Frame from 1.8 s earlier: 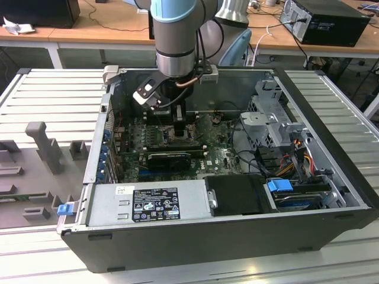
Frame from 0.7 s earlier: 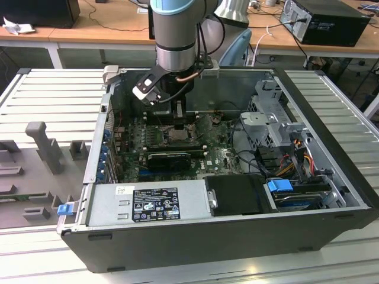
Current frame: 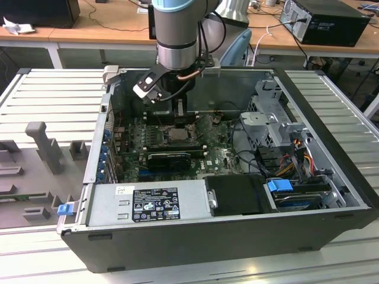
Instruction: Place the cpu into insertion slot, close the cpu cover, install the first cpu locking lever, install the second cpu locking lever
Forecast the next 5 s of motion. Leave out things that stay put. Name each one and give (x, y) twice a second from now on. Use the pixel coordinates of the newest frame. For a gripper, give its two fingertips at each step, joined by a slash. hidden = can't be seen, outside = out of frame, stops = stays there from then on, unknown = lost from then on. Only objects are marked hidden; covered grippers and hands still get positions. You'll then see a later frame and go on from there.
gripper: (180, 129)/(180, 128) (185, 128)/(185, 128) (185, 126)/(185, 126) (185, 125)/(185, 125) (185, 124)/(185, 124) (185, 123)/(185, 123) (185, 119)/(185, 119) (186, 117)/(186, 117) (186, 116)/(186, 116) stops

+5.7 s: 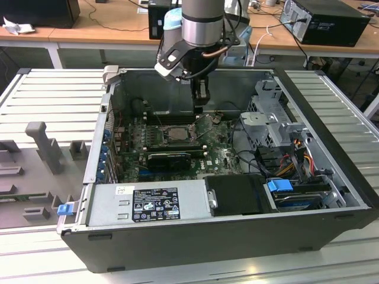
gripper: (198, 114)/(198, 114) (203, 114)/(203, 113) (210, 113)/(210, 113) (214, 113)/(214, 113) (216, 114)/(216, 113) (216, 117)/(216, 117) (221, 120)/(221, 119) (220, 122)/(220, 122) (218, 124)/(218, 123) (216, 123)/(216, 123) (214, 123)/(214, 123)

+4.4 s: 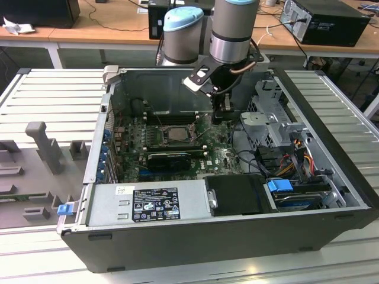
metal CPU socket cover: (203, 126) (201, 125) (197, 125) (192, 124) (186, 129) (180, 133) stops
gripper: (216, 123)/(216, 123) (215, 123)/(215, 123) (210, 124)/(210, 123) (201, 124)/(201, 124) (192, 125)/(192, 125) (189, 128)/(189, 127) (182, 128)/(182, 128) (180, 128)/(180, 127) (178, 128)/(178, 127) (178, 127)/(178, 127) (178, 123)/(178, 123)

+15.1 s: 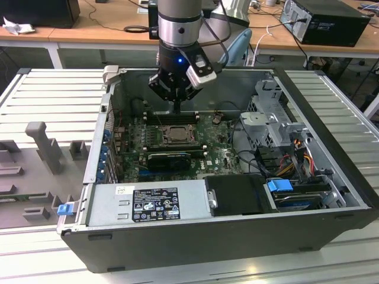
gripper: (177, 113)/(177, 113) (177, 113)/(177, 113) (176, 113)/(176, 113) (173, 114)/(173, 114) (159, 115)/(159, 115) (150, 117)/(150, 117) (150, 115)/(150, 115) (150, 114)/(150, 114) (151, 113)/(151, 113) (152, 113)/(152, 113) (156, 113)/(156, 113)

